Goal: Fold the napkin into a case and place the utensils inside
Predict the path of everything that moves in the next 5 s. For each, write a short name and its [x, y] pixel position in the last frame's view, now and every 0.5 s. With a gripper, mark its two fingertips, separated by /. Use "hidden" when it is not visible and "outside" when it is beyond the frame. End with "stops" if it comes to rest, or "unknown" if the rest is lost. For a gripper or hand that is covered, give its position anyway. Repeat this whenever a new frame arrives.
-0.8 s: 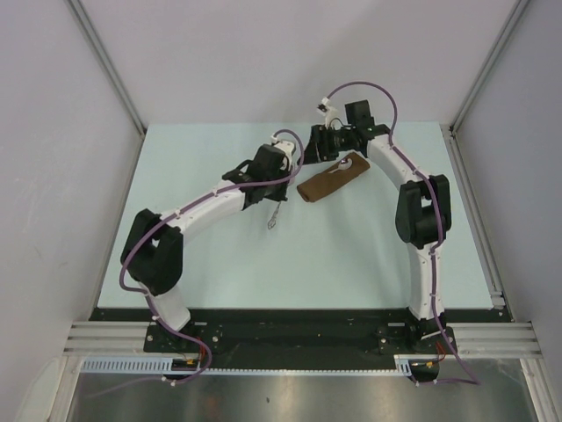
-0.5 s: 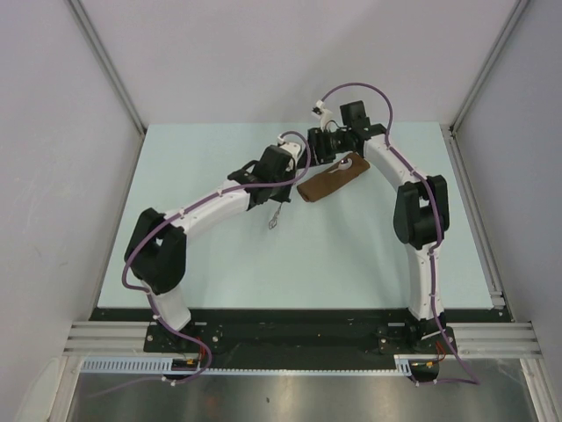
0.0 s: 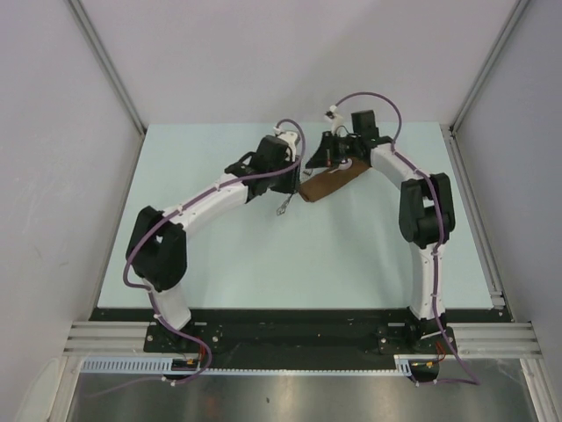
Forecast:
silver fork: [294, 191] [363, 153] [356, 159] [349, 166] [343, 171] [339, 175] [334, 180] stops
robot's left gripper: [289, 183]/[298, 185] [311, 181]/[311, 181] [316, 184]/[316, 184] [311, 189]/[311, 189] [310, 191]/[310, 191] [311, 191]/[311, 191] [310, 192]/[310, 192] [308, 189]/[308, 189] [300, 203]/[300, 203] stops
robot's right gripper: [308, 166]/[308, 166] [385, 136]/[385, 136] [388, 138]/[388, 138] [380, 142]/[380, 142] [366, 154]/[366, 154] [362, 154]/[362, 154] [354, 165]/[354, 165] [355, 165]/[358, 166] [358, 166]/[362, 166] [359, 163]/[359, 163] [349, 161]/[349, 161]

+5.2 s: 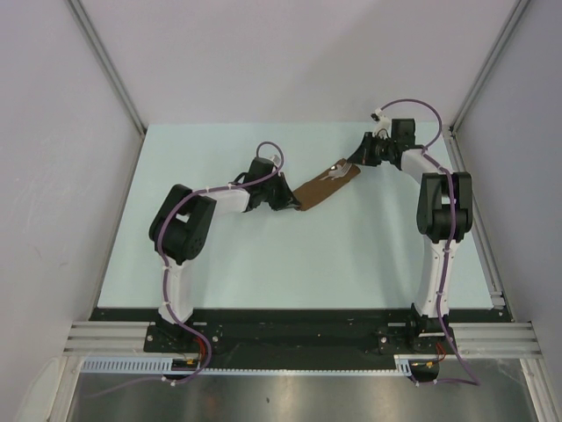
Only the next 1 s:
robot's left gripper: [300, 204]/[300, 204] [301, 204]/[301, 204] [297, 182]/[301, 181]
robot's right gripper: [348, 162]/[348, 162] [347, 166]/[347, 166] [342, 171]/[349, 174]

